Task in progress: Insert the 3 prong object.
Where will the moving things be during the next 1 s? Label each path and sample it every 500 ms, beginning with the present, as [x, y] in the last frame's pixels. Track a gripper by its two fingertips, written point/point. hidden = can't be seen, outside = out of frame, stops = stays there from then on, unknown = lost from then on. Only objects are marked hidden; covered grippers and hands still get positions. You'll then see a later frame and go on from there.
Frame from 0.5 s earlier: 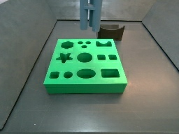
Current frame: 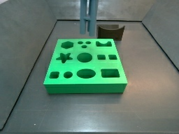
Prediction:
blue three-prong object: [89, 9] [91, 22] [83, 22]
robot gripper: outside [80, 10]/[103, 15] [74, 10]/[93, 16]

